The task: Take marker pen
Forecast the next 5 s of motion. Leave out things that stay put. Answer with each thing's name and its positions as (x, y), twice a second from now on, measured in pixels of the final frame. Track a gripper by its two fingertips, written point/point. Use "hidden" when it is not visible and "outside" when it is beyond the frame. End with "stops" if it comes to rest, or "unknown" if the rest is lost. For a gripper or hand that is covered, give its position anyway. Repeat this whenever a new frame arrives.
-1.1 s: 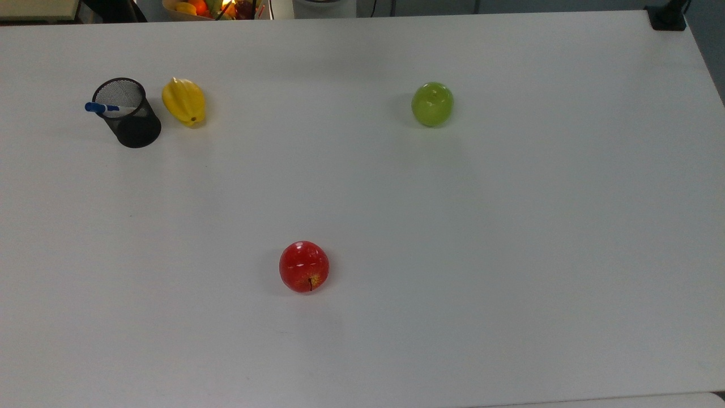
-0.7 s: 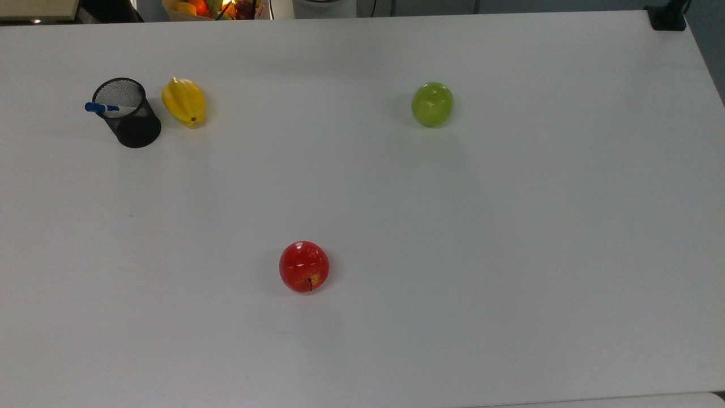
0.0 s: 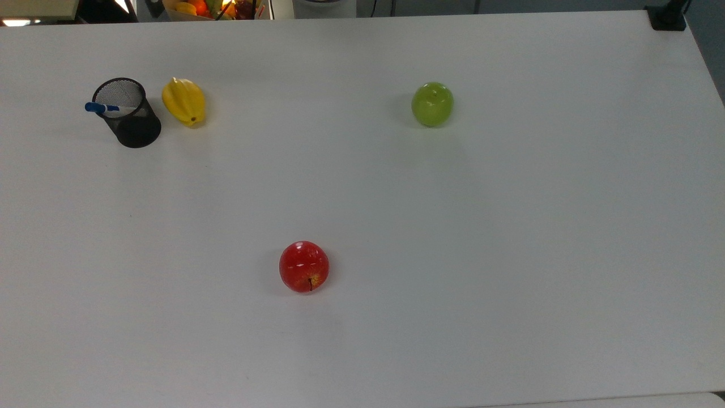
blue and white marker pen: (114, 110) (114, 110) (114, 110) (114, 110) (108, 105) (95, 77) (198, 48) (270, 63) (293, 101) (301, 118) (301, 118)
gripper: (104, 2)/(155, 17) (79, 55)/(124, 75) (74, 91)/(113, 111) (79, 103)/(103, 115) (83, 109)/(91, 113) (66, 78)/(75, 81) (177, 48)/(187, 49) (273, 79)/(283, 79) (293, 115)/(302, 115) (283, 134)/(313, 134) (208, 79)/(263, 91)

